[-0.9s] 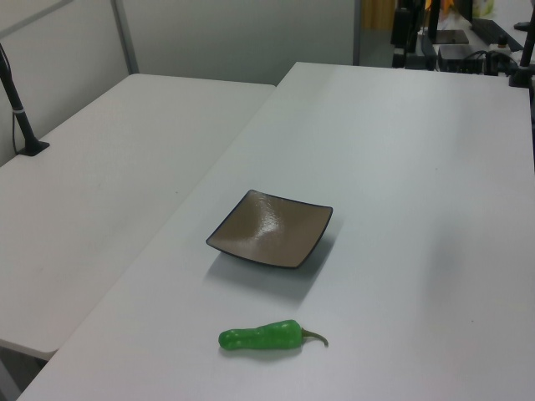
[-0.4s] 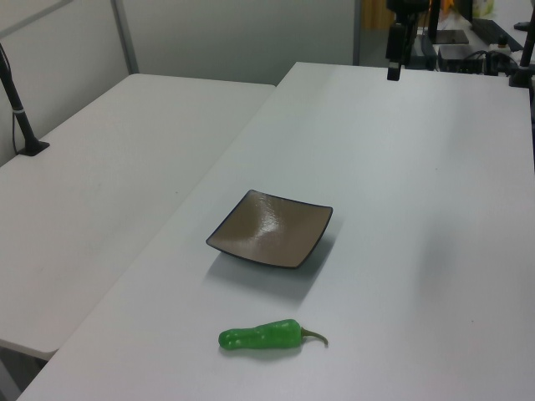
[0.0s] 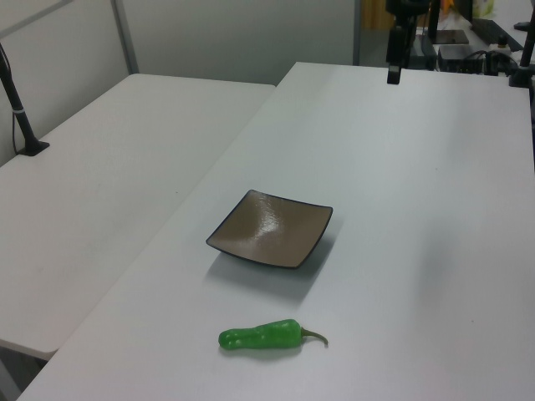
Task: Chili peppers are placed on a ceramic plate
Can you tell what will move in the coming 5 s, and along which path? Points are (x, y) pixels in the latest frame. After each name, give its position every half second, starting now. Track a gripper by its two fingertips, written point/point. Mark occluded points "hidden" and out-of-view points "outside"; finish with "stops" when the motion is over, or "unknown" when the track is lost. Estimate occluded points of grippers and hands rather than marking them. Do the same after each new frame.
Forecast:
green chili pepper: (266, 337) (266, 337) (266, 337) (266, 337) (266, 337) (266, 337) (266, 337) (266, 336) (258, 324) (240, 268) (246, 211)
gripper: (401, 70)/(392, 85) (377, 111)/(370, 129) (341, 187)/(329, 210) (301, 256)/(288, 284) (283, 296)/(270, 328) (272, 311)/(257, 346) (266, 323)/(255, 353) (261, 332)/(256, 348) (253, 322)/(247, 338) (236, 268)/(228, 280) (241, 210)/(231, 219)

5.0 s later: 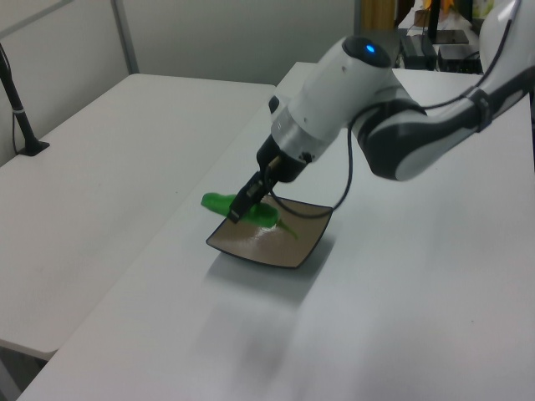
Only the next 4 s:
green chili pepper: (245, 211) (260, 204) (272, 203) (277, 215) (272, 221) stops
gripper: (241, 211)/(231, 220) (256, 195)/(249, 204) (274, 206)/(268, 217) (274, 213)/(269, 224) (267, 221)/(262, 230) (268, 224)/(260, 238) (269, 211)/(257, 233) (297, 155)/(282, 177) (380, 85)/(360, 103)

